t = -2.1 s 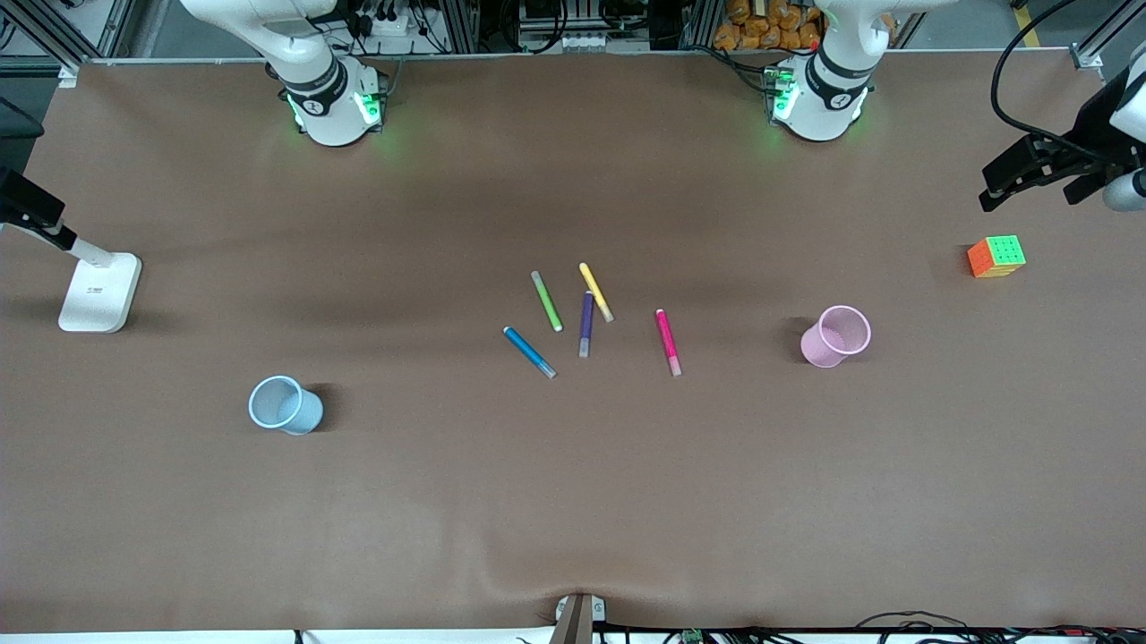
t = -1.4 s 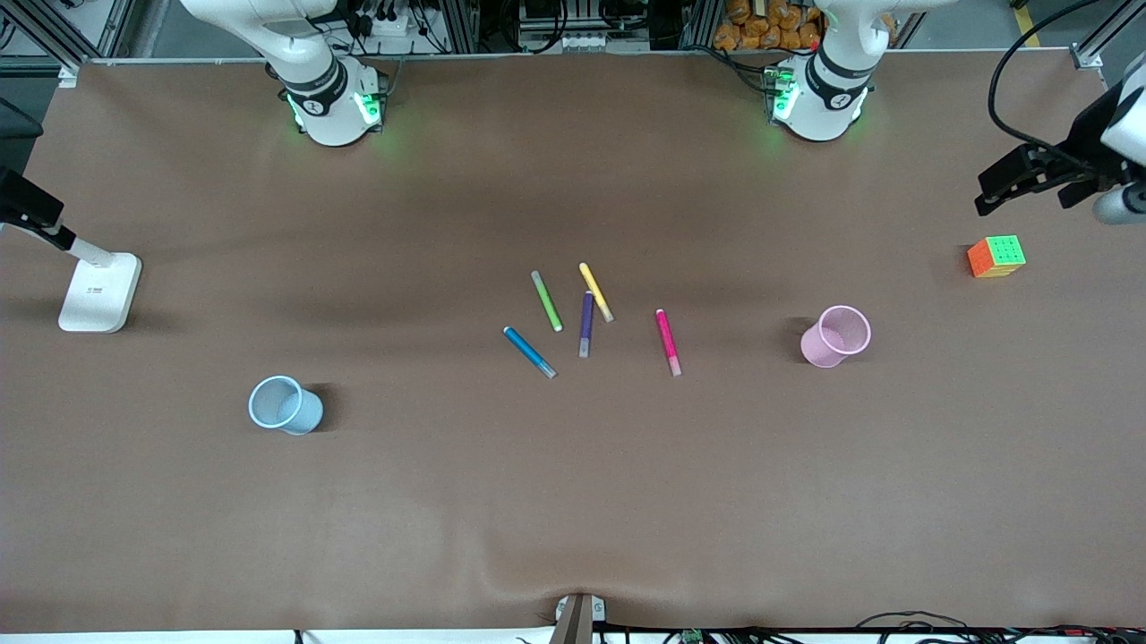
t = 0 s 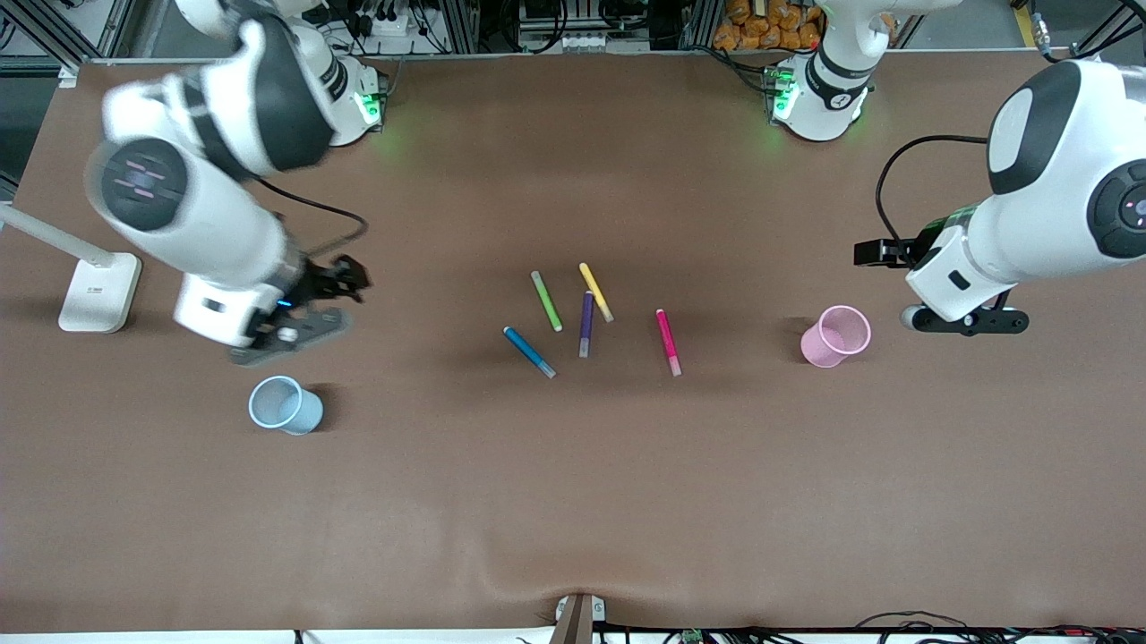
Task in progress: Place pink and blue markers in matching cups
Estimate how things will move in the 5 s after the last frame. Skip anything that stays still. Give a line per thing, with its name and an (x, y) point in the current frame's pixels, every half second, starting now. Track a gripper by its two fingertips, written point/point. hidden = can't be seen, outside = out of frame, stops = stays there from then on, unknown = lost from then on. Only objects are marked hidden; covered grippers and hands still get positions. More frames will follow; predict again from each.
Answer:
robot's left gripper: (863, 263)/(927, 264) (835, 270)/(895, 273) (814, 278)/(870, 281) (772, 293)/(826, 289) (732, 308)/(784, 296) (708, 319)/(757, 304) (687, 326)/(733, 309) (679, 333)/(722, 315) (669, 340)/(712, 321) (663, 353)/(704, 335) (657, 358)/(696, 341)
robot's right gripper: (294, 320)/(356, 297) (397, 344)/(450, 319) (466, 350)/(511, 325) (492, 362)/(533, 338) (512, 365)/(546, 344) (520, 362)/(540, 350) (526, 359)/(534, 354) (524, 360)/(532, 355) (498, 360)/(505, 356) (409, 353)/(418, 348) (303, 359)/(311, 353)

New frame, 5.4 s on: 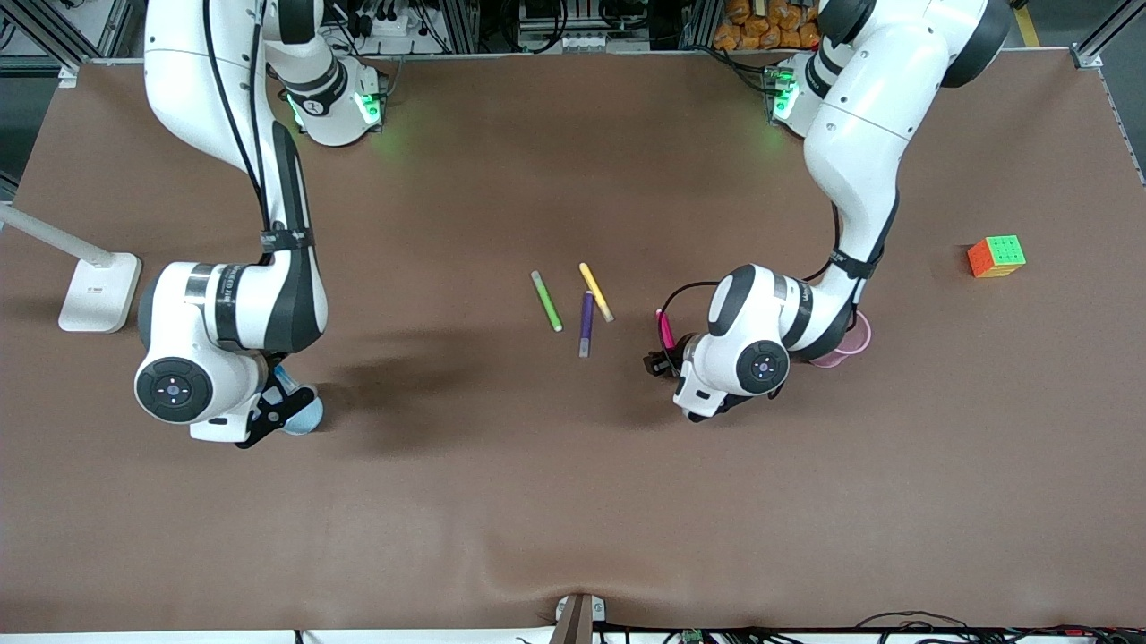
pink marker: (668, 342) (668, 342) (668, 342) (699, 343) (731, 344) (765, 343) (822, 328) (860, 311) (878, 306) (881, 316) (874, 327)
robot's left gripper: (652, 358)/(685, 344) (655, 359)/(681, 348) (659, 358)/(678, 350) (664, 356)/(672, 353) (681, 368)/(689, 364) (776, 358)/(785, 354) (837, 346)/(847, 342) (874, 324)/(884, 320) (882, 317)/(892, 313) (885, 330)/(895, 327) (877, 338)/(887, 335)
robot's right gripper: (265, 363)/(274, 357) (258, 375)/(267, 369) (260, 381)/(269, 375) (262, 387)/(271, 381) (259, 394)/(273, 384) (258, 400)/(278, 386) (241, 417)/(283, 390) (201, 383)/(257, 356) (177, 349)/(240, 328) (132, 327)/(191, 307) (117, 309)/(183, 292)

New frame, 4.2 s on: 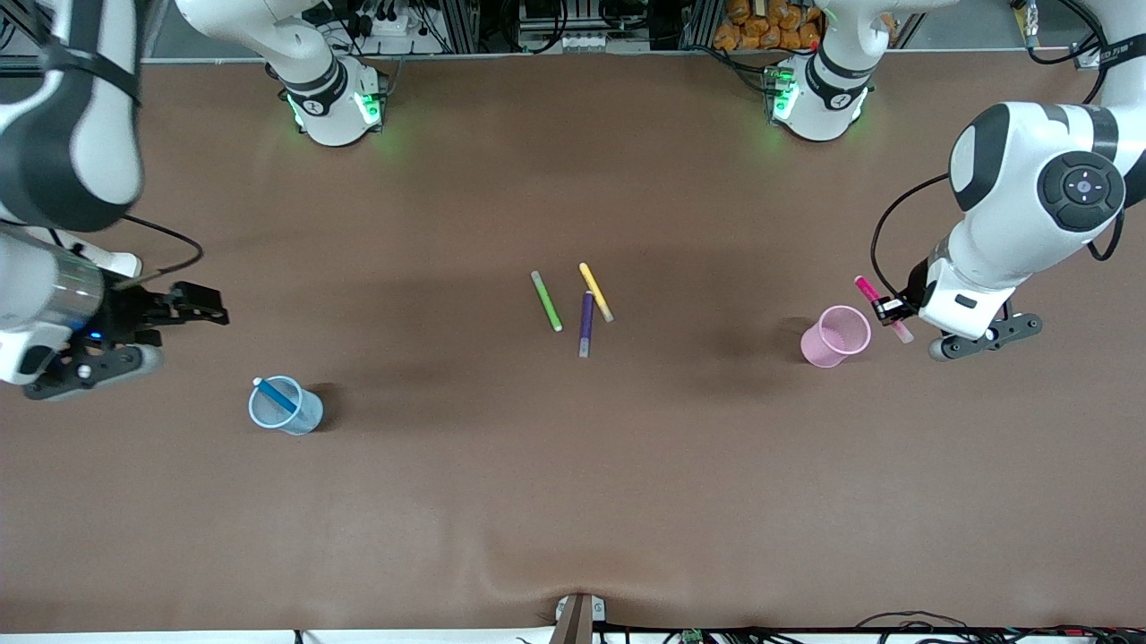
pink marker: (885, 310) (878, 321) (873, 330) (871, 335) (866, 336) (857, 331) (849, 333) (843, 335) stops
robot's left gripper: (887, 323)/(897, 319) (885, 335)/(894, 332) (876, 339)/(886, 337) (872, 345)/(881, 343) (870, 347)/(879, 345) (860, 342)/(869, 340) (851, 346)/(870, 341) (844, 349)/(890, 339) (863, 349)/(914, 337) (909, 335)/(970, 326) (948, 323)/(1016, 313)
robot's right gripper: (162, 338)/(224, 317) (120, 320)/(182, 302) (106, 296)/(173, 281) (104, 281)/(173, 268) (103, 282)/(174, 267) (102, 278)/(173, 265) (96, 271)/(169, 260) (96, 269)/(168, 259) (97, 261)/(168, 254) stops

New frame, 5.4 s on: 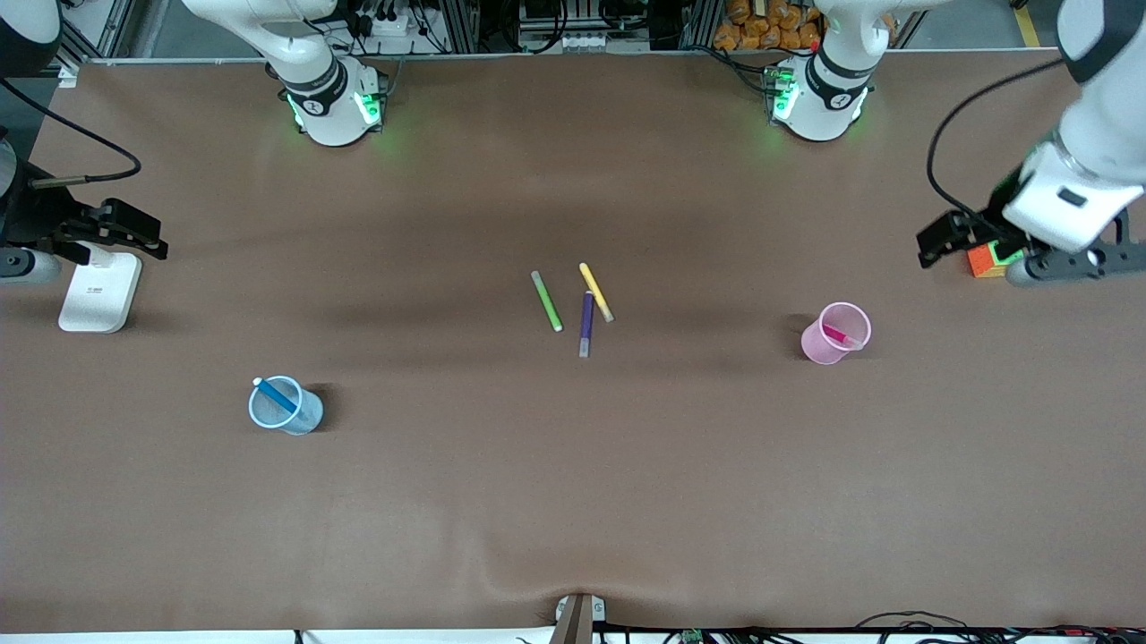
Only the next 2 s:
robot's left gripper: (927, 265)/(998, 257) (934, 225)/(1009, 217) (959, 216)/(1037, 206) (978, 220)/(1057, 209) (975, 204)/(1051, 194)

